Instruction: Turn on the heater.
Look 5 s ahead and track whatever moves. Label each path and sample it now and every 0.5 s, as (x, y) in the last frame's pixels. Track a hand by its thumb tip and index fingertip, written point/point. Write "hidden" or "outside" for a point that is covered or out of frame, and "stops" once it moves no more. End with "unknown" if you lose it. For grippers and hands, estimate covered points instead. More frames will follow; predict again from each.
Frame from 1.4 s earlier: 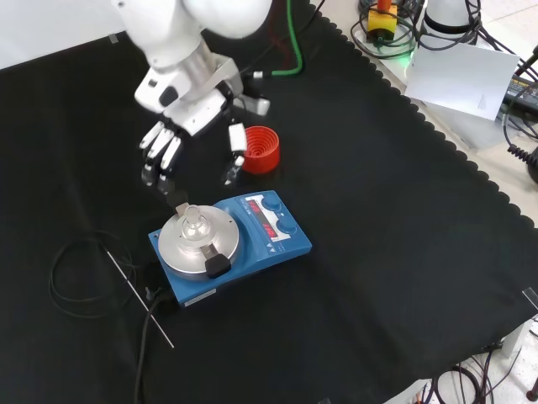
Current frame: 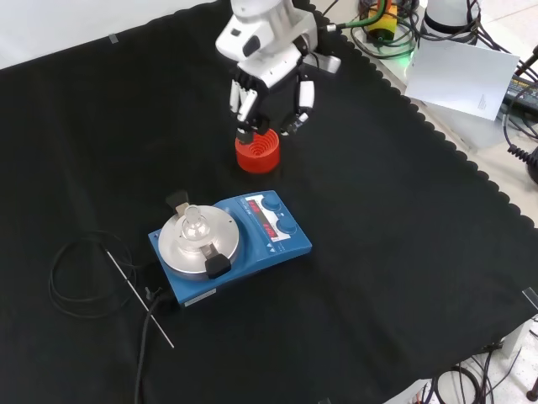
white and black five-fingered robot hand: (284, 132)/(245, 139) (298, 143)/(259, 157) (311, 155)/(273, 175) (324, 166)/(287, 193) (324, 172)/(288, 201) (324, 178)/(289, 209) (323, 182)/(288, 215) (320, 184)/(286, 216) (317, 185)/(283, 218) stops

